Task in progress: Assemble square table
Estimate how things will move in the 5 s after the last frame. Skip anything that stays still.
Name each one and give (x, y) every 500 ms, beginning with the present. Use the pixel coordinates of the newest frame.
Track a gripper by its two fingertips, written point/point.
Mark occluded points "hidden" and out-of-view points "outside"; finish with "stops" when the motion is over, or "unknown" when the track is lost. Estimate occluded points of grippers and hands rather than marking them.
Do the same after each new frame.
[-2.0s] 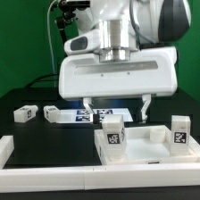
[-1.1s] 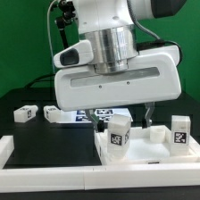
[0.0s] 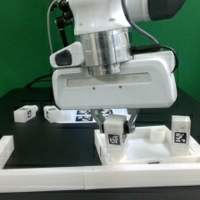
white table leg: (116, 137) (115, 137) (117, 137) (119, 137) (119, 137) (120, 137) stops
white square tabletop: (145, 148) (144, 148) (148, 150) (152, 151) stops
white table leg: (181, 136) (181, 137) (183, 138) (185, 140) stops
gripper: (109, 134)/(126, 134) (111, 132)/(123, 135) (120, 133)/(121, 136) (117, 131)/(133, 136) (104, 133)/(138, 136) (106, 134)/(141, 135) (113, 134)/(129, 136) (119, 135)/(124, 138) (119, 133)/(125, 141) (107, 134)/(134, 137) (104, 134)/(144, 133)

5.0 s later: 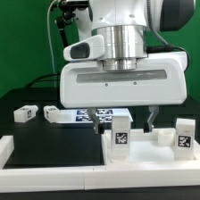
gripper: (104, 134)/(144, 133) (112, 134)/(130, 134) (112, 133)/(122, 137) (118, 132)/(118, 137) (105, 134)/(130, 138) (102, 135)/(138, 135) (109, 136)/(126, 136) (111, 135)/(118, 139) (120, 134)/(116, 140) (115, 132)/(133, 141) (103, 135)/(138, 140)

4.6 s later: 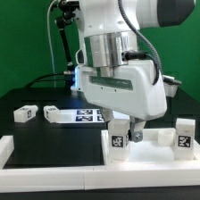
gripper: (113, 132)/(133, 141) (104, 135)/(138, 140) (114, 136)/(126, 139) (119, 136)/(121, 141) (124, 136)/(119, 142) (116, 133)/(131, 141) (103, 137)/(137, 141) (112, 138)/(125, 140) (118, 136)/(122, 141) (123, 136)/(116, 142) (118, 133)/(121, 145)

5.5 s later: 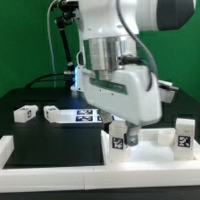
gripper: (110, 134)/(130, 144) (108, 137)/(134, 142) (113, 138)/(124, 142) (117, 136)/(117, 142) (120, 136)/(114, 142) (129, 128)/(118, 141) (147, 110)/(141, 122) (146, 110)/(141, 123) (144, 106)/(143, 118) (142, 108)/(142, 119) (140, 109)/(146, 121)

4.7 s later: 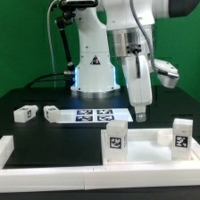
white table leg: (117, 142) (117, 142) (117, 142) (117, 142) (118, 142) (118, 142) (115, 142) (107, 142) (121, 141) (134, 137) (143, 133)
white square tabletop: (150, 151) (150, 151) (150, 151) (150, 151) (151, 151) (151, 151) (147, 151) (130, 149) (128, 147) (120, 144) (116, 142)
white table leg: (182, 140) (182, 140) (182, 140) (183, 140) (183, 140) (183, 140) (180, 139) (167, 135) (168, 129) (159, 121) (147, 117)
gripper: (138, 109)/(142, 120) (140, 109)/(146, 121) (141, 123)/(148, 135) (141, 133)/(148, 146) (144, 138)/(145, 140) (144, 138)/(145, 140) (144, 138)/(145, 140) (117, 137)/(119, 138) (112, 136)/(114, 137) (86, 136)/(89, 137) (84, 137)/(87, 137)

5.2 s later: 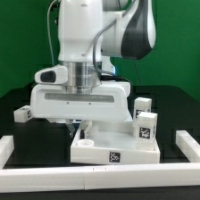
white table leg: (147, 132) (153, 125) (147, 122) (140, 118) (140, 117) (147, 119) (155, 119) hidden (164, 121) stops
white square tabletop: (116, 141) (117, 139) (112, 140) (107, 141) (114, 143) (128, 147) (137, 147) (150, 147) (148, 149) stops
white table leg: (142, 116) (129, 114) hidden hidden hidden (96, 121) (104, 121) (113, 122) stops
gripper: (77, 139)/(80, 139) (75, 140)/(78, 140) (76, 142)/(78, 141) (86, 153)/(87, 152) (90, 156)/(91, 155) (119, 165)/(119, 163) (127, 165)/(127, 164) (146, 165)/(145, 164) (142, 166)/(139, 161) (142, 166)/(136, 155) (142, 165)/(135, 154)

